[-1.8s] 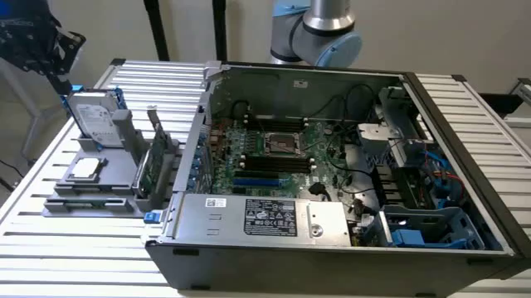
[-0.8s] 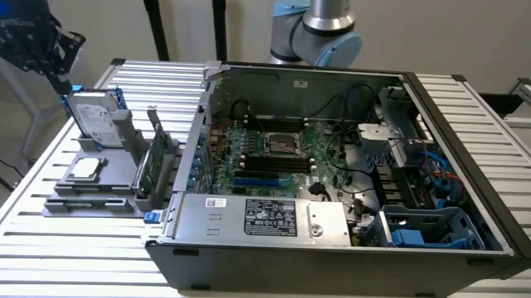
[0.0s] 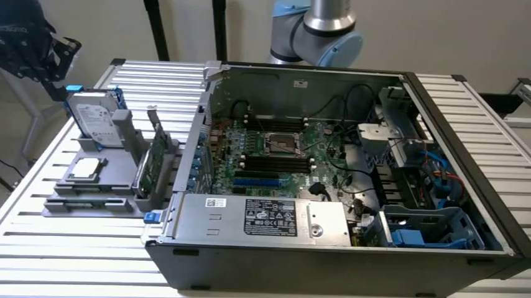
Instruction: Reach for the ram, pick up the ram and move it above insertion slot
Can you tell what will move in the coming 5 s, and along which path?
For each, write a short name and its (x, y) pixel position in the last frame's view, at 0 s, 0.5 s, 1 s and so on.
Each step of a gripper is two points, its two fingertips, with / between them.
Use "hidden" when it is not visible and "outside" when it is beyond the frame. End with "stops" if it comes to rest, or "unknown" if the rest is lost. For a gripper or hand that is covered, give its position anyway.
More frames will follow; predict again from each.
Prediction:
gripper: (63, 94)/(63, 94) (60, 104)/(60, 104) (59, 115)/(59, 115) (61, 125)/(61, 125) (63, 135)/(63, 135) (63, 146)/(62, 146) stops

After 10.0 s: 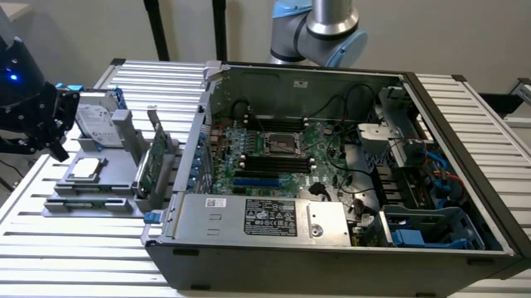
gripper: (63, 157)/(62, 158) (63, 158)/(62, 159) (63, 159)/(63, 160) (63, 160)/(63, 161) (63, 161)/(63, 162) (63, 162)/(63, 163) (63, 163)/(63, 163) (64, 163)/(64, 163) (64, 162)/(64, 163) (65, 159)/(62, 167) (68, 159)/(63, 173)

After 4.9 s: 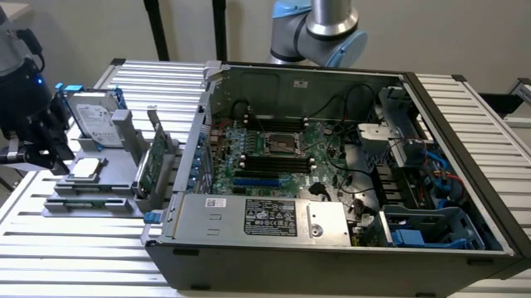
gripper: (67, 159)/(63, 173) (70, 162)/(65, 176) (73, 166)/(68, 180) (75, 169)/(70, 183) (78, 173)/(73, 187) (80, 176)/(75, 190) (82, 179)/(77, 193) (85, 182)/(79, 196) (87, 185)/(82, 199) (89, 188)/(84, 202) (90, 191)/(86, 205)

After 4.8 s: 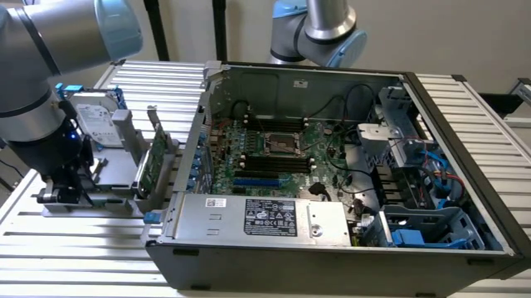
gripper: (90, 190)/(85, 204) (91, 193)/(87, 207) (93, 196)/(89, 209) (94, 197)/(89, 210) (94, 198)/(90, 210) stops

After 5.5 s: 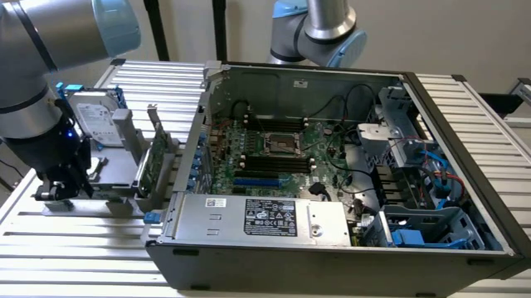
green RAM module: (80, 195) (77, 188) (74, 180) (76, 171) (80, 163) (85, 153) (94, 143) (102, 132) (109, 121) (124, 119) (138, 118)
gripper: (88, 197)/(87, 199) (83, 190)/(82, 192) (79, 183)/(78, 184) (79, 174)/(78, 176) (84, 166)/(83, 167) (93, 156)/(92, 158) (102, 146)/(101, 148) (113, 135)/(112, 137) (123, 122)/(122, 124) (137, 118)/(136, 120) (155, 118)/(154, 120)

